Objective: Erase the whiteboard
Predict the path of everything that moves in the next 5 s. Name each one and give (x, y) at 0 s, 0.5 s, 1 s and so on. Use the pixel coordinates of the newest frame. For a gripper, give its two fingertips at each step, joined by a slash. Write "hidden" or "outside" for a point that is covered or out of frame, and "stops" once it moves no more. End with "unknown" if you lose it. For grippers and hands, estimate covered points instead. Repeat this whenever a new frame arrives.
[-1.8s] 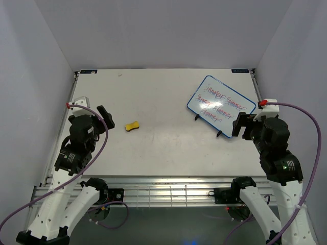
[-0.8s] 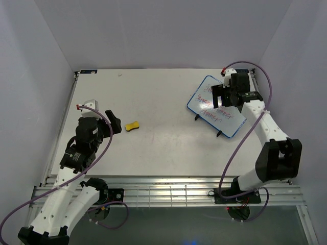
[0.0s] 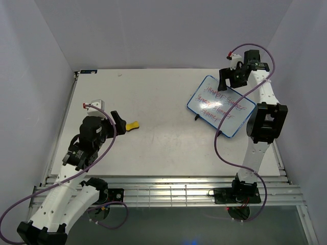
blue-framed whiteboard: (221, 106) (220, 107) (220, 108) (219, 108) (216, 109) (215, 109) (211, 100) (200, 112) (193, 131) (191, 136) (191, 139)
wire stand with black feet: (217, 115) (215, 116) (215, 116) (215, 116) (212, 119) stops
robot's left gripper: (108, 124)/(125, 121) (108, 124)/(125, 121) (108, 124)/(125, 121) (108, 124)/(125, 121) (108, 124)/(125, 121) (108, 124)/(125, 121) (107, 123)/(124, 121) (106, 124)/(123, 120) (119, 126)/(135, 121) (131, 116)/(146, 117) (130, 122)/(141, 131)
robot's right gripper: (219, 90)/(232, 87) (218, 92)/(226, 90) (219, 95)/(224, 94) (221, 94)/(222, 94) (220, 98)/(221, 98) (219, 100)/(219, 100) (224, 87)/(224, 87) (194, 109)/(194, 108) (196, 121)/(197, 121) (195, 125)/(195, 125) (193, 127)/(194, 127)

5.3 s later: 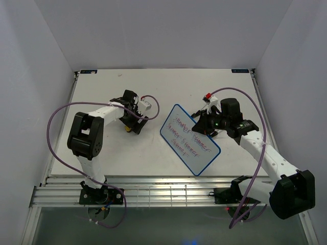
yellow eraser: (132, 127) (132, 127) (132, 127) (132, 127) (132, 127) (132, 127) (132, 127) (132, 127) (132, 127) (134, 122) (149, 116)
robot's left gripper: (129, 124)/(139, 133) (130, 125)/(137, 131) (129, 124)/(137, 130) (129, 124)/(137, 130) (129, 123)/(138, 129) (129, 122)/(137, 127) (129, 122)/(137, 128) (129, 123)/(137, 128) (130, 124)/(136, 128) (132, 122)/(136, 125) (148, 110)/(153, 112)

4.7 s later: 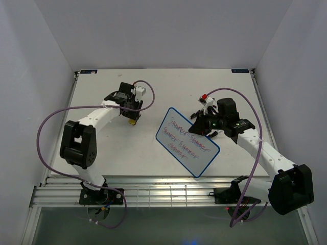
blue-framed whiteboard: (188, 142) (187, 141) (186, 141) (185, 140) (184, 140) (183, 139) (182, 140) (181, 140) (179, 141) (178, 138) (176, 134)
yellow eraser: (134, 119) (158, 114) (162, 111) (167, 113) (176, 120) (170, 115) (168, 115) (174, 119) (165, 113) (177, 134) (176, 135)
robot's left gripper: (133, 116)/(138, 118) (156, 113)/(161, 116) (160, 110)/(165, 113) (165, 113)/(170, 116) (174, 117)/(178, 121) (172, 117)/(176, 120) (160, 110)/(164, 112) (174, 119)/(178, 123) (163, 112)/(167, 115) (176, 135)/(180, 139) (171, 132)/(175, 135)
robot's right gripper: (189, 129)/(190, 129) (189, 129)/(190, 128) (188, 128)/(189, 128) (187, 128)/(187, 128) (186, 129)/(186, 129) (185, 127)/(185, 127) (184, 129)/(184, 128) (183, 129)/(184, 129) (182, 129)/(182, 129) (180, 125)/(180, 125) (178, 123)/(179, 123)

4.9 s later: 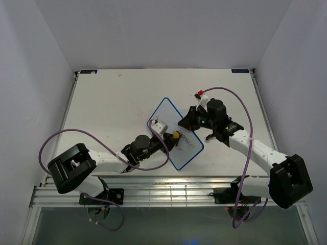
yellow eraser: (176, 136) (174, 129) (173, 125) (175, 127) (176, 129) (179, 135) (183, 140) (187, 144) (191, 148) (184, 141) (179, 132)
robot's left gripper: (174, 135)/(178, 138) (161, 121)/(166, 123) (174, 127)/(178, 130) (174, 129)/(178, 131) (174, 131)/(179, 132) (177, 136)/(181, 137) (180, 140)/(185, 142) (188, 147)/(192, 151) (190, 147)/(194, 152) (179, 138)/(183, 142) (176, 129)/(180, 133)
robot's right gripper: (178, 123)/(179, 122) (177, 129)/(177, 129) (179, 127)/(180, 127) (180, 126)/(180, 127) (181, 126)/(181, 126) (181, 125)/(182, 125) (182, 124)/(182, 124) (182, 125)/(182, 125) (183, 125)/(183, 125) stops

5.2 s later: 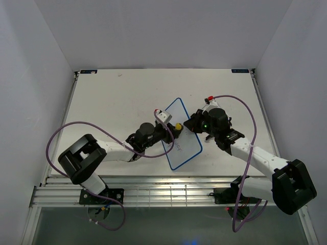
yellow eraser: (178, 128) (178, 126) (179, 128) (180, 128) (181, 129) (187, 134) (191, 141) (192, 148) (188, 148) (169, 133) (158, 124)
robot's left gripper: (176, 128)/(180, 131) (177, 126)/(181, 129) (177, 128)/(182, 131) (179, 129)/(183, 132) (181, 129)/(185, 132) (186, 134)/(190, 138) (189, 139)/(193, 144) (192, 150)/(195, 155) (188, 148)/(191, 153) (166, 132)/(170, 134) (155, 124)/(160, 126)

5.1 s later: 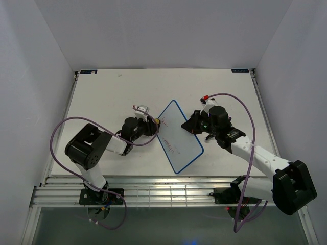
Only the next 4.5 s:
blue-framed whiteboard: (178, 137) (179, 137) (179, 137) (178, 138) (176, 132) (176, 128) (176, 127) (177, 127) (177, 125) (179, 124)
yellow eraser: (157, 123) (162, 118) (171, 121) (164, 119) (168, 129) (173, 134) (178, 136) (181, 139) (172, 132) (166, 122)
robot's left gripper: (155, 123)/(159, 125) (161, 119)/(165, 120) (170, 121)/(174, 124) (163, 119)/(167, 120) (166, 129)/(169, 131) (174, 134)/(177, 138) (178, 136)/(182, 140) (180, 138)/(184, 142) (170, 130)/(174, 133) (162, 119)/(166, 121)
robot's right gripper: (182, 125)/(182, 125) (182, 126)/(183, 126) (183, 127)/(183, 127) (182, 127)/(183, 127) (179, 122)/(180, 122) (179, 116)/(179, 116) (179, 115)/(180, 115) (180, 114)/(180, 114) (180, 113)/(181, 113) (182, 113)/(183, 113)

